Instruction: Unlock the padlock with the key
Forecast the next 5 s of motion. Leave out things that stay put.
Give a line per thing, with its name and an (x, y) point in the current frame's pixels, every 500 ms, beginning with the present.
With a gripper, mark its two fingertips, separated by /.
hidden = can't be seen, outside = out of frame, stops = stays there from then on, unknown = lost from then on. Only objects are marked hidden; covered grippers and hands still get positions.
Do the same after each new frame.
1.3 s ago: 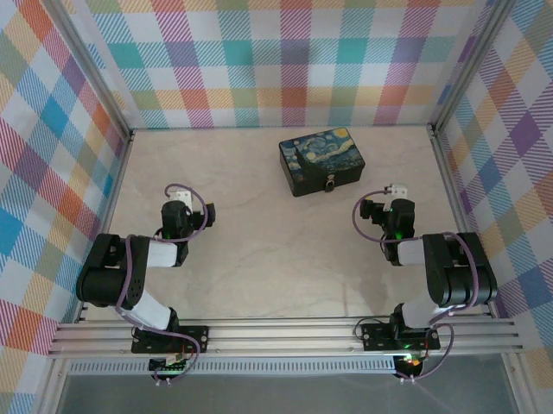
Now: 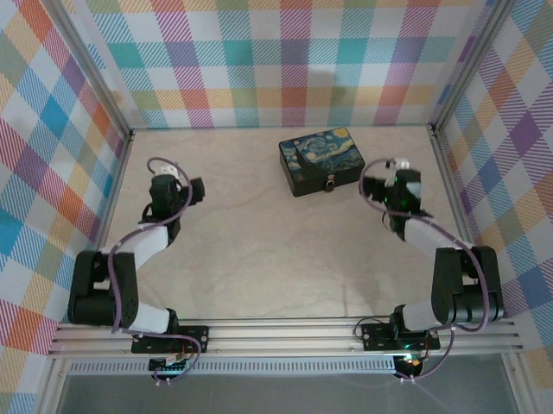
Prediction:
Starry Night patterned box: (321, 161) (315, 161) (308, 160) (295, 164) (251, 189) (229, 204) (226, 208) stops
small metal padlock: (329, 185) (325, 183) (321, 182) (311, 185) (275, 206) (257, 220) (254, 223) stops
robot's left gripper: (166, 186)/(194, 181) (163, 203)/(192, 189) (164, 212)/(194, 201) (143, 222)/(174, 206) (115, 256)/(133, 232) (114, 263)/(125, 244) (110, 264)/(118, 249) (115, 263)/(122, 251) (118, 259)/(121, 252) (118, 251)/(119, 251) (140, 221)/(140, 221)
robot's right gripper: (366, 179)/(392, 181) (340, 160)/(358, 171) (337, 161)/(353, 173) (312, 162)/(328, 170) (270, 181)/(286, 185) (252, 200)/(269, 203) (259, 195)/(276, 195) (258, 199)/(275, 199) (255, 202)/(271, 202) (254, 204)/(270, 204) (259, 207)/(275, 208)

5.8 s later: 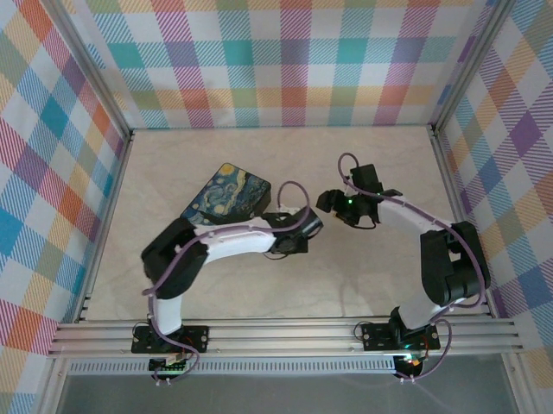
small silver keys on a ring: hidden hidden (306, 247) hidden hidden hidden hidden hidden (295, 229) (290, 227) (283, 224)
robot's left gripper: (293, 242)/(293, 242) (294, 237)/(308, 237) (239, 222)/(251, 218) (223, 227)/(234, 223) (225, 229)/(235, 225) (237, 236)/(246, 233) (240, 234)/(248, 232) (252, 236)/(260, 234) (270, 238)/(277, 236) (269, 232)/(276, 228) (272, 222)/(279, 218)
robot's right gripper: (319, 206)/(334, 214) (323, 215)/(336, 224) (295, 244)/(309, 247) (299, 247)/(313, 249) (304, 248)/(313, 249) (304, 248)/(313, 248) (305, 248)/(313, 248) (308, 247)/(312, 248) (301, 236)/(302, 236) (295, 230)/(295, 230) (288, 228)/(288, 228)

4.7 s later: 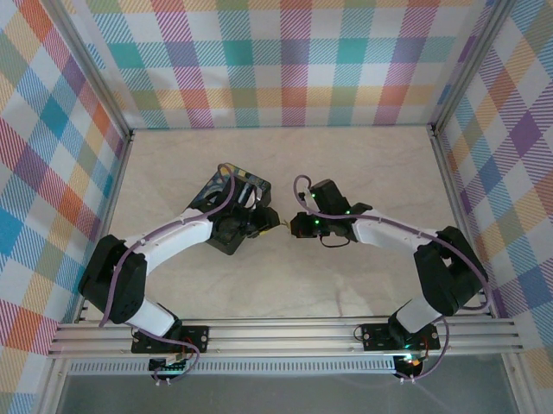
small silver keys on a ring: (287, 225) (281, 223) (275, 221) (271, 221) (268, 222) (265, 223) (264, 224) (265, 224) stops
robot's left gripper: (271, 227)/(278, 223) (267, 222)/(273, 217) (261, 218)/(267, 214) (260, 216)/(264, 213) (261, 215)/(265, 212) (258, 217)/(262, 214) (259, 216)/(259, 216) (258, 217)/(258, 217) (261, 215)/(261, 215) stops
robot's right gripper: (292, 229)/(292, 229) (287, 228)/(287, 228) (278, 221)/(278, 221) (274, 222)/(274, 222) (272, 222)/(272, 222) (268, 225)/(268, 225) (267, 227)/(267, 228) (268, 227)/(275, 229) (268, 219)/(275, 219) (266, 222)/(270, 222) (269, 224)/(271, 224)

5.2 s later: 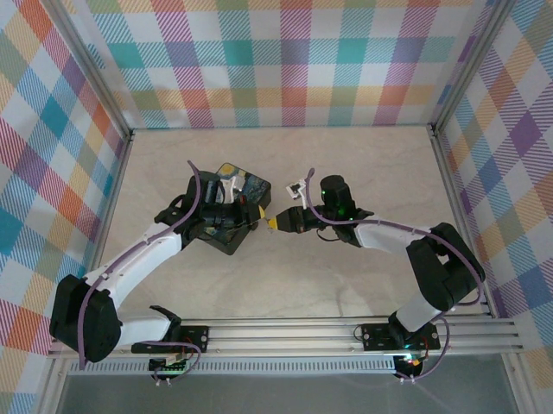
small silver keys on a ring: (270, 223) (268, 221) (270, 221) (267, 225) hidden hidden hidden hidden hidden (261, 214) (262, 216)
robot's right gripper: (270, 223)/(272, 223) (271, 221)/(271, 221) (273, 220)/(273, 220) (271, 226)/(271, 226) (268, 218)/(268, 218) (262, 219)/(262, 219) (257, 217)/(257, 217) (257, 224)/(261, 219) (276, 207)/(280, 207) (262, 212)/(265, 214) (265, 215)/(270, 218)

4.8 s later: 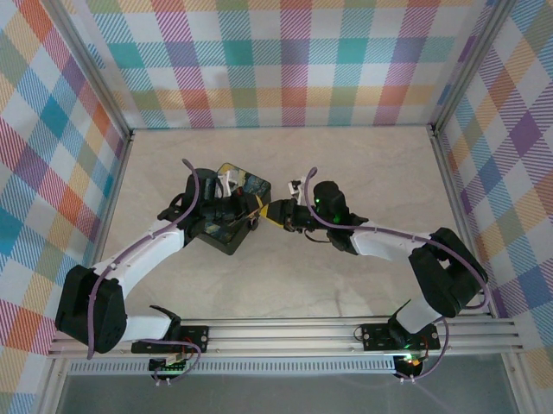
Starry Night patterned box: (226, 208) (226, 208) (226, 208) (226, 208) (226, 208) (226, 207) (223, 199) (222, 194) stops
small metal padlock: (254, 223) (254, 223) (254, 223) (254, 223) (254, 223) hidden (244, 218) hidden hidden hidden hidden
small silver keys on a ring: (260, 214) (265, 218) (266, 219) (265, 218) (272, 220) (285, 221) (291, 221) (294, 221) (297, 220) (300, 220) (304, 219)
robot's left gripper: (261, 204)/(261, 204) (264, 207)/(264, 207) (266, 206)/(266, 206) (266, 205)/(266, 205) (249, 208)/(259, 202) (247, 232)/(260, 226) (236, 238)/(250, 231) (231, 232)/(244, 225) (256, 247)/(270, 242) (229, 239)/(244, 233) (226, 234)/(246, 228)
robot's right gripper: (262, 213)/(265, 216) (267, 214)/(272, 216) (262, 215)/(265, 216) (264, 216)/(264, 216) (273, 221)/(273, 221) (292, 219)/(292, 219) (295, 224)/(295, 224) (295, 223)/(295, 223) (308, 219)/(308, 219) stops

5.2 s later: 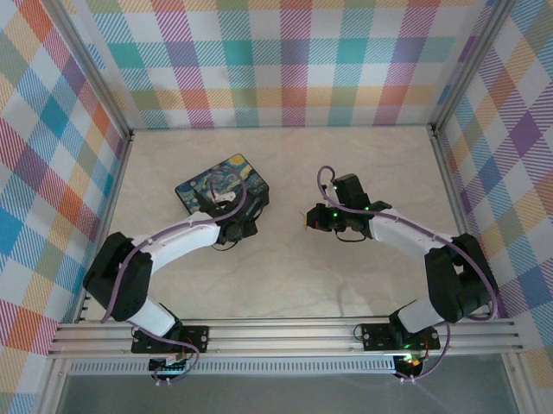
small silver keys on a ring: (304, 219) (305, 217) (303, 222) (301, 231) (300, 234) (300, 233) (300, 231) (303, 228) (311, 221) stops
robot's left gripper: (227, 231)/(246, 225) (232, 227)/(249, 220) (235, 224)/(243, 220) (239, 218)/(241, 217) (216, 201)/(238, 200) (212, 197)/(233, 195) (209, 203)/(230, 200) (234, 214)/(254, 208) (237, 216)/(254, 208) (238, 214)/(251, 204) (237, 213)/(247, 206)
robot's right gripper: (307, 221)/(307, 221) (307, 218)/(307, 218) (306, 223)/(306, 223) (301, 237)/(301, 237) (303, 236)/(303, 236) (303, 235)/(303, 235) (302, 234)/(302, 234) (308, 227)/(308, 227) (316, 221)/(316, 221) stops

